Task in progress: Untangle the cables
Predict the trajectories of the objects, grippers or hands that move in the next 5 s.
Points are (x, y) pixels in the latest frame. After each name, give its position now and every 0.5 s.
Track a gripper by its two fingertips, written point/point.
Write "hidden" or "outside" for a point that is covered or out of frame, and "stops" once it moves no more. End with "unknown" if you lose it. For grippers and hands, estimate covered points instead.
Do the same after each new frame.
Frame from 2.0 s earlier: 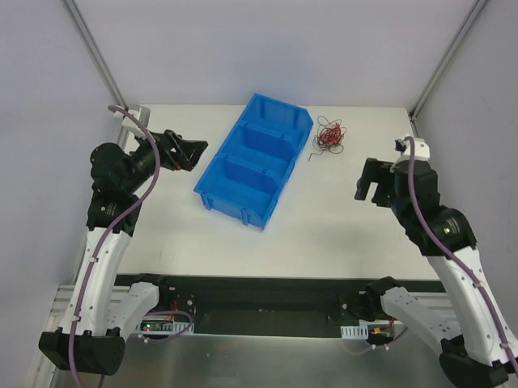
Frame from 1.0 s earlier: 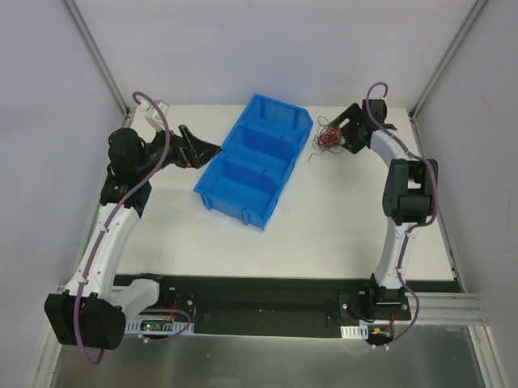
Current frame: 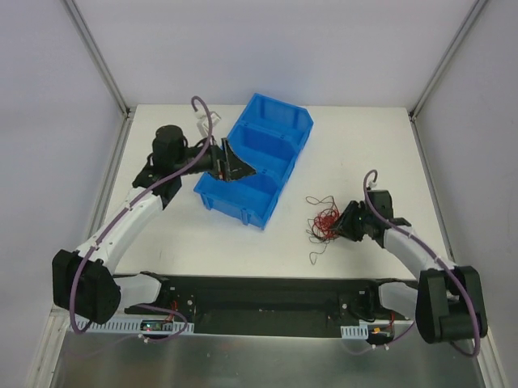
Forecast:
red cable: (326, 223) (327, 225) (327, 225) (328, 225) (327, 225) (330, 222) (347, 216) (340, 224) stops
thin black cable: (323, 224) (324, 224) (324, 224) (324, 225) (323, 226) (324, 218) (333, 204) (333, 204) (327, 204) (329, 198) (339, 178)
dark brown cable: (321, 229) (322, 229) (322, 229) (322, 229) (322, 232) (326, 225) (340, 219) (338, 231) (326, 233) (327, 232) (334, 229)
thin black cable: (324, 227) (325, 228) (325, 228) (325, 228) (325, 230) (329, 228) (344, 223) (346, 238) (345, 242) stops
robot's left gripper: (245, 165)/(256, 170) (286, 210)/(296, 224) (300, 211)/(312, 226) (312, 214)/(318, 228) (316, 227)/(316, 228) (320, 212)/(320, 212) (315, 177)/(315, 177) (322, 160)/(323, 160) (320, 162)/(321, 163) (322, 161)/(322, 161) (330, 143)/(330, 143)
robot's right gripper: (330, 227)/(335, 231) (337, 224)/(351, 231) (332, 225)/(345, 232) (328, 224)/(341, 230) (324, 227)/(337, 234) (331, 225)/(337, 228) (357, 221)/(359, 223) (347, 207)/(370, 215) (339, 183)/(359, 182) (321, 192)/(337, 192) (344, 206)/(361, 215)

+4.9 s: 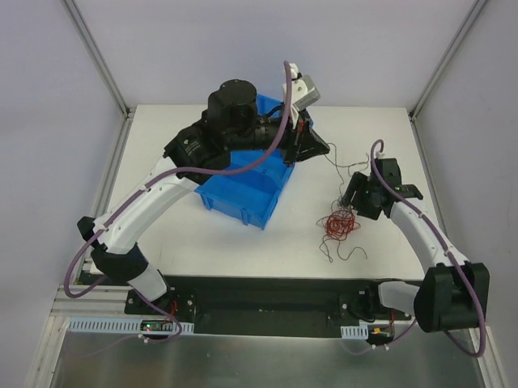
red cable: (341, 224) (348, 234) (345, 228) (345, 228) (345, 230) (351, 234) (354, 235) (354, 234) (328, 224) (314, 219) (312, 218)
thin black cable: (340, 183) (336, 150) (336, 148) (338, 150) (324, 128) (296, 100) (291, 94) (285, 111) (281, 112) (308, 133) (328, 152)
dark brown cable: (334, 229) (329, 228) (313, 221) (316, 224) (320, 223) (326, 229) (326, 230) (326, 226) (315, 222) (304, 224) (302, 227)
thin black cable: (345, 242) (341, 245) (338, 243) (335, 244) (333, 243) (337, 235) (338, 234) (338, 234) (317, 234) (306, 231) (303, 230)
robot's left gripper: (330, 148)/(330, 148) (316, 103)/(316, 104) (324, 104)/(324, 104) (326, 106)/(327, 107) (303, 78)/(303, 78) (263, 57)/(263, 58) (262, 51)/(262, 51) (268, 66)/(269, 66) (251, 96)/(251, 96) (282, 122)/(282, 122) (317, 143)/(317, 143)
robot's right gripper: (341, 204)/(358, 212) (363, 228)/(385, 235) (348, 190)/(373, 190) (308, 189)/(327, 180) (337, 217)/(344, 217) (363, 227)/(379, 234) (333, 198)/(355, 197) (305, 198)/(307, 197) (305, 123)/(305, 123) (317, 121)/(317, 121) (327, 133)/(327, 133)

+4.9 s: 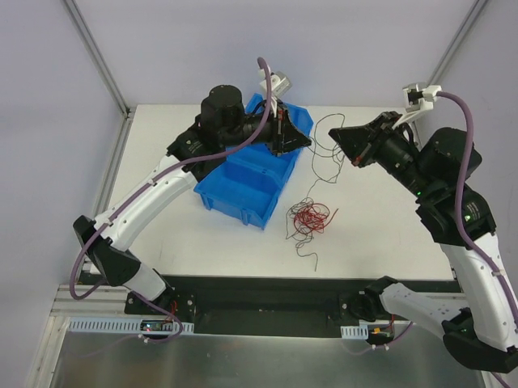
red cable: (312, 218) (312, 218) (312, 218) (312, 218) (312, 218) (311, 219) (316, 219) (337, 218) stops
thin black cable: (328, 149) (328, 160) (318, 163) (314, 161) (305, 153) (299, 135) (295, 113) (295, 97) (307, 97) (310, 91) (310, 91)
dark brown cable: (302, 227) (300, 227) (299, 226) (298, 226) (298, 226) (300, 223) (297, 219) (279, 214) (292, 209) (302, 200) (312, 192)
thin black cable: (303, 230) (303, 230) (303, 230) (303, 230) (303, 230) (302, 230) (307, 233) (330, 239) stops
robot's left gripper: (312, 140)/(312, 140) (323, 157)/(323, 157) (318, 155)/(319, 156) (320, 153)/(321, 157) (315, 152)/(315, 152) (301, 141)/(301, 141) (293, 111)/(293, 111) (298, 95)/(298, 95) (312, 92)/(312, 93) (313, 84)/(313, 85) (314, 87)/(314, 87)
robot's right gripper: (331, 129)/(331, 129) (320, 135)/(320, 135) (318, 138)/(318, 138) (312, 137)/(312, 137) (314, 136)/(330, 142) (320, 178)/(335, 189) (300, 220)/(302, 222) (350, 227)/(359, 233) (304, 205)/(324, 196) (294, 188)/(316, 186) (310, 168)/(322, 171)

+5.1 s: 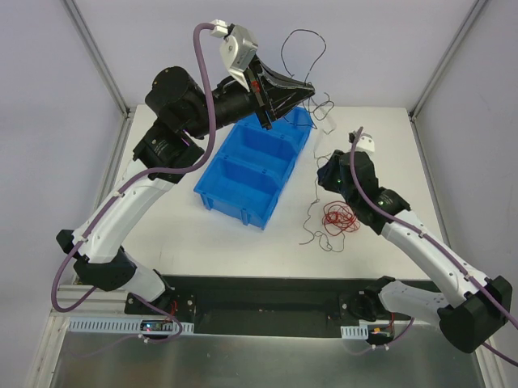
thin black cable: (310, 91) (296, 109) (232, 171) (234, 186) (231, 186) stops
dark brown cable: (317, 191) (330, 215) (331, 214) (330, 209) (330, 208) (329, 207) (328, 206) (328, 205) (324, 206) (312, 206) (309, 200)
robot's left gripper: (314, 87)/(314, 87) (301, 98)/(301, 98) (241, 140)/(241, 140) (233, 171)/(233, 171) (226, 184)/(236, 172) (194, 161)/(215, 156) (193, 172)/(204, 172) (208, 170)/(208, 170) (218, 182)/(233, 185) (253, 158)/(272, 162) (292, 174)/(299, 174)
robot's right gripper: (320, 170)/(325, 172) (353, 201)/(353, 201) (352, 204)/(352, 204) (349, 196)/(349, 196) (346, 191)/(346, 191) (342, 190)/(342, 190) (342, 186)/(342, 186) (343, 187)/(343, 187) (335, 188)/(335, 188) (323, 184)/(323, 184) (317, 178)/(317, 178)

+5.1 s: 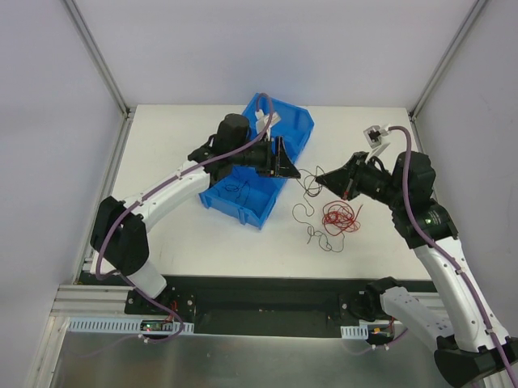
dark brown cable: (308, 198) (305, 196) (341, 162) (333, 158) (320, 161) (299, 139) (270, 131) (261, 155) (262, 160) stops
robot's left gripper: (293, 175)/(301, 174) (299, 182)/(302, 182) (287, 199)/(289, 199) (281, 178)/(290, 179) (262, 153)/(279, 161) (229, 164)/(251, 179) (198, 167)/(225, 182) (211, 160)/(238, 175) (262, 156)/(283, 167) (282, 178)/(299, 180) (280, 180)/(297, 182)
robot's right gripper: (317, 178)/(317, 178) (314, 173)/(314, 173) (356, 122)/(356, 122) (355, 121)/(355, 121) (337, 111)/(337, 111) (309, 87)/(309, 87) (267, 87)/(267, 87) (255, 144)/(262, 147) (301, 174)/(314, 178) (328, 231)/(343, 238) (330, 213)/(340, 224)

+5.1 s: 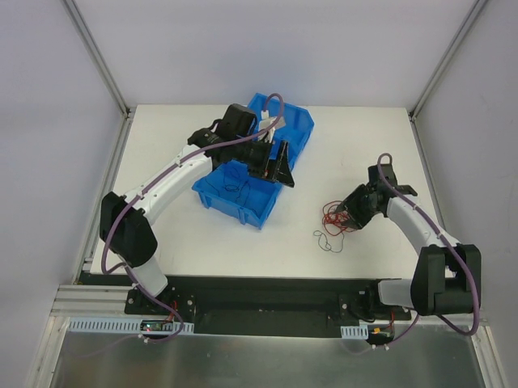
red cable: (340, 218) (340, 219) (339, 220) (326, 220) (328, 223) (337, 222) (347, 222) stops
thin black cable: (329, 240) (330, 239) (336, 224) (351, 189) (359, 182) (363, 158) (364, 133) (348, 149) (297, 175) (257, 185) (253, 195)
robot's left gripper: (278, 181)/(295, 183) (274, 181)/(291, 185) (278, 160)/(294, 160) (314, 147)/(325, 149) (342, 176)/(349, 184) (354, 198)/(358, 203) (333, 214)/(339, 218) (293, 171)/(309, 185) (199, 162)/(228, 173) (175, 166)/(208, 174) (199, 167)/(230, 177)
robot's right gripper: (334, 213)/(342, 223) (337, 222)/(339, 225) (350, 192)/(350, 192) (366, 165)/(366, 165) (373, 152)/(373, 152) (374, 138)/(374, 138) (417, 107)/(417, 107) (365, 138)/(365, 138) (277, 161)/(277, 161) (250, 162)/(250, 162) (249, 169)/(265, 178)

